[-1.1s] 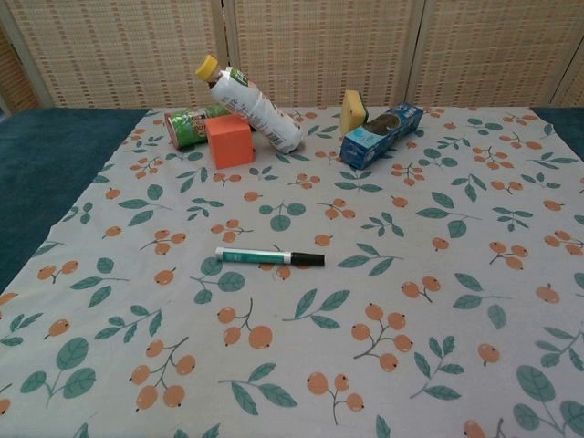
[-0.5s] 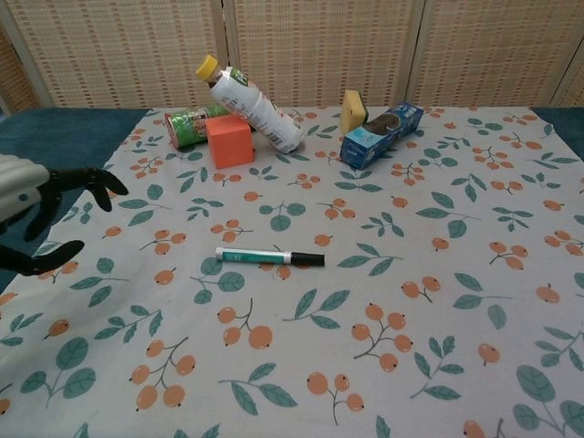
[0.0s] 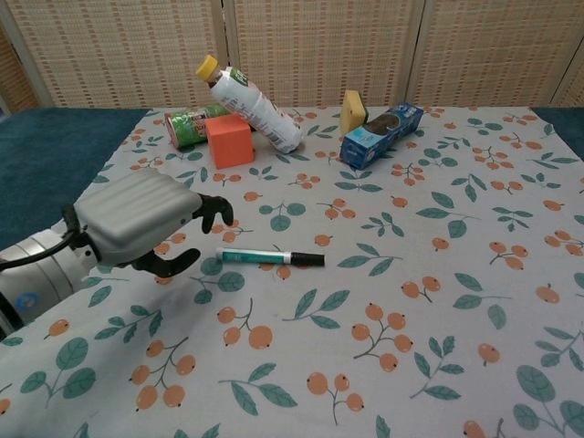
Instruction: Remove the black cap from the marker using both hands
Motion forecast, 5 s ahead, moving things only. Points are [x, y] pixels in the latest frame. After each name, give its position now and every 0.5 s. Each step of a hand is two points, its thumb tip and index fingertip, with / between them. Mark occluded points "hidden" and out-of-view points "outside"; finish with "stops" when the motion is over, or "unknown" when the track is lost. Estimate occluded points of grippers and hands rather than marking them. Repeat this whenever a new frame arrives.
green and white marker: [264, 257] [264, 257] [264, 257] [263, 258] [263, 256] [266, 243] [269, 224] [272, 216] [273, 219] [276, 218] [276, 215]
black marker cap: [308, 260] [308, 260] [308, 260] [307, 261] [307, 259] [311, 244] [317, 222] [323, 215] [325, 218] [329, 213] [331, 209]
left robot hand: [198, 253]/[229, 224] [231, 257]/[258, 235] [231, 262]/[252, 245] [230, 264]/[247, 249] [231, 262]/[246, 248] [231, 251]/[246, 235] [229, 235]/[245, 216] [229, 228]/[246, 210] [229, 232]/[247, 213] stops
right robot hand: outside outside outside outside outside outside [427, 255]/[405, 192] [339, 237]/[333, 198] [323, 231]/[319, 203] [319, 224]/[316, 205] [319, 220]/[316, 201]

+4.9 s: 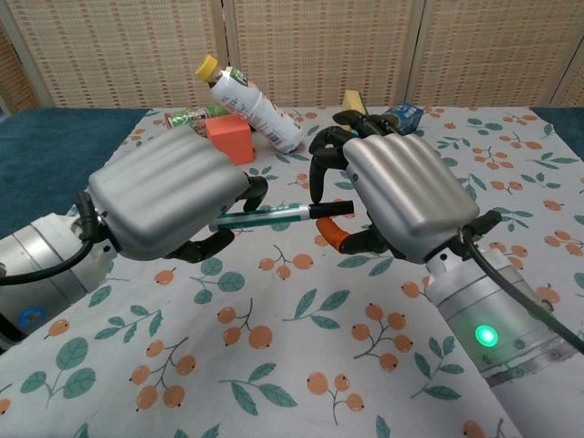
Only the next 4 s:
green and white marker: [276, 215] [276, 213] [275, 209] [278, 206] [283, 204] [268, 196] [243, 207] [214, 257] [211, 276]
black marker cap: [331, 209] [331, 207] [332, 202] [337, 202] [345, 202] [365, 266] [402, 313] [410, 315] [410, 315]
left robot hand: [232, 233]/[248, 211] [234, 229]/[249, 208] [232, 225]/[249, 203] [233, 220]/[251, 199] [240, 216]/[257, 195] [230, 207]/[246, 187] [208, 218]/[223, 198] [180, 264]/[201, 238] [170, 272]/[218, 212]
right robot hand: [319, 221]/[317, 202] [319, 219]/[316, 199] [321, 214]/[320, 195] [327, 213]/[325, 194] [333, 213]/[332, 194] [358, 199]/[360, 188] [390, 195]/[395, 191] [424, 213]/[430, 208] [440, 224]/[444, 218]

